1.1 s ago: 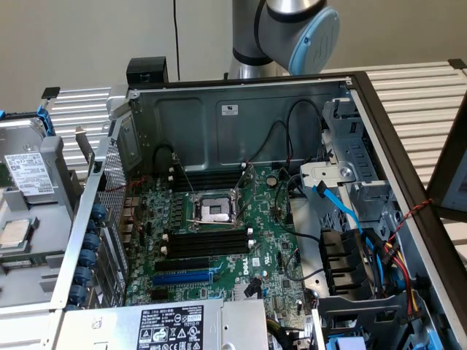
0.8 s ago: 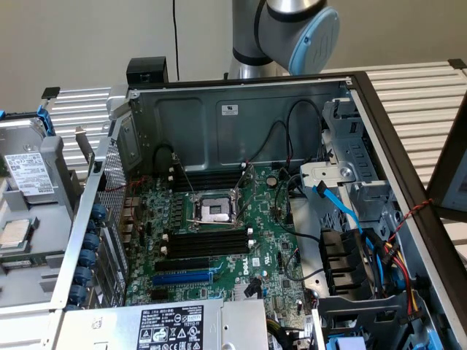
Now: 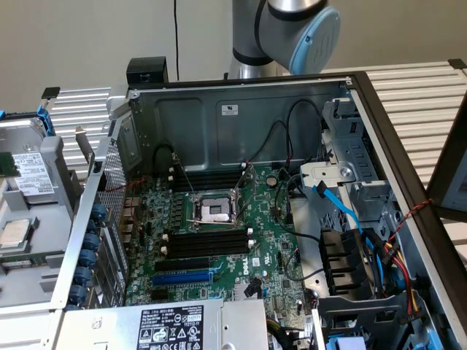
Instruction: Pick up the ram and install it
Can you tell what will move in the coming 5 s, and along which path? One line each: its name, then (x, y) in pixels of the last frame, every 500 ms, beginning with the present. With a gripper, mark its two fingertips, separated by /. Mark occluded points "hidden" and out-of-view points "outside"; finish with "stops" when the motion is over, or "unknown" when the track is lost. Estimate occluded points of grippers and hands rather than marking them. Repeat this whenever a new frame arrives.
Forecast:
green RAM stick: (6, 165) (13, 164) (20, 164) (27, 164) (34, 163) (51, 162) (68, 160) (87, 159) (105, 157) (123, 155) (141, 154)
black two-finger gripper: outside outside outside outside (45, 162)/(47, 157) (63, 160)/(66, 156) (81, 159)/(84, 155) (100, 157)/(103, 153) (119, 155)/(121, 151) (137, 154)/(139, 149) (155, 152)/(157, 148)

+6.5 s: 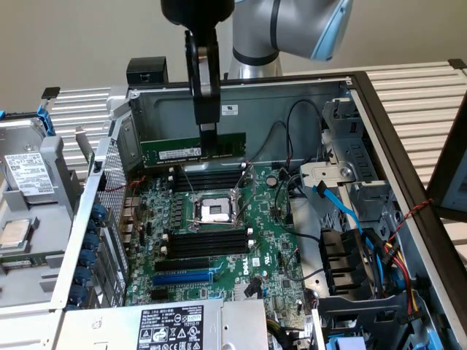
green RAM stick: (193, 149) (194, 149) (195, 149) (196, 149) (196, 149) (197, 154) (198, 159) (199, 164) (201, 169) (203, 174) (206, 179)
black two-finger gripper: (209, 149)/(209, 144) (210, 149)/(210, 144) (211, 148)/(211, 144) (212, 148)/(212, 144) (212, 148)/(212, 144) (213, 153)/(213, 149) (214, 158)/(214, 154) (214, 163)/(214, 159) (216, 169)/(216, 164) (217, 174)/(217, 169) (219, 179)/(219, 174)

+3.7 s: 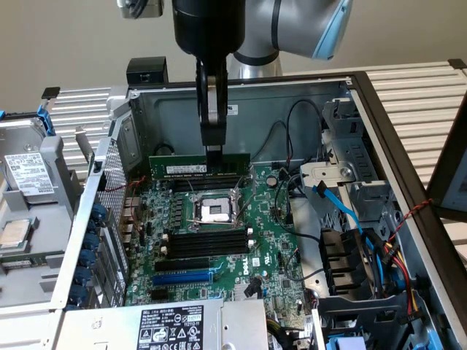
green RAM stick: (200, 166) (202, 171) (204, 176) (207, 181) (208, 184) (208, 187) (209, 191) (210, 195) (210, 199) (210, 205) (209, 210)
black two-finger gripper: (215, 166)/(215, 161) (216, 171)/(216, 166) (218, 176)/(218, 171) (220, 181)/(220, 176) (221, 184)/(221, 180) (221, 187)/(221, 183) (221, 191)/(221, 186) (222, 195)/(222, 191) (223, 200)/(223, 195) (222, 205)/(222, 201) (221, 210)/(221, 206)

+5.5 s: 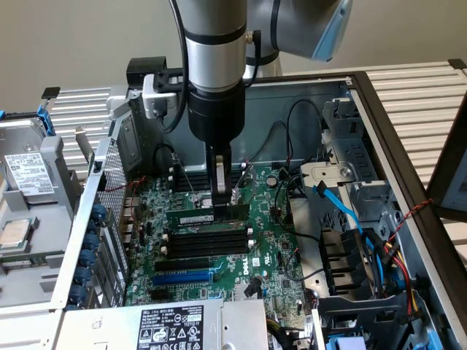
green RAM stick: (208, 216) (208, 219) (208, 223) (207, 226) (207, 230) (207, 231) (207, 233) (207, 235) stops
black two-finger gripper: (220, 216)/(220, 211) (220, 219)/(220, 215) (220, 223)/(220, 218) (219, 226)/(219, 222) (219, 230)/(219, 225) (219, 231)/(219, 227) (218, 233)/(218, 229) (218, 235)/(218, 230) stops

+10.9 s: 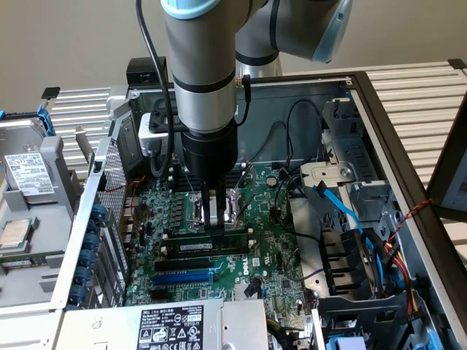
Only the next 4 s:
black two-finger gripper: (217, 244)/(217, 235) (217, 240)/(217, 230) (217, 236)/(217, 227) (217, 236)/(217, 227) (217, 236)/(217, 227) (217, 235)/(217, 227) (217, 233)/(217, 229) (221, 235)/(221, 231) (223, 237)/(223, 233)

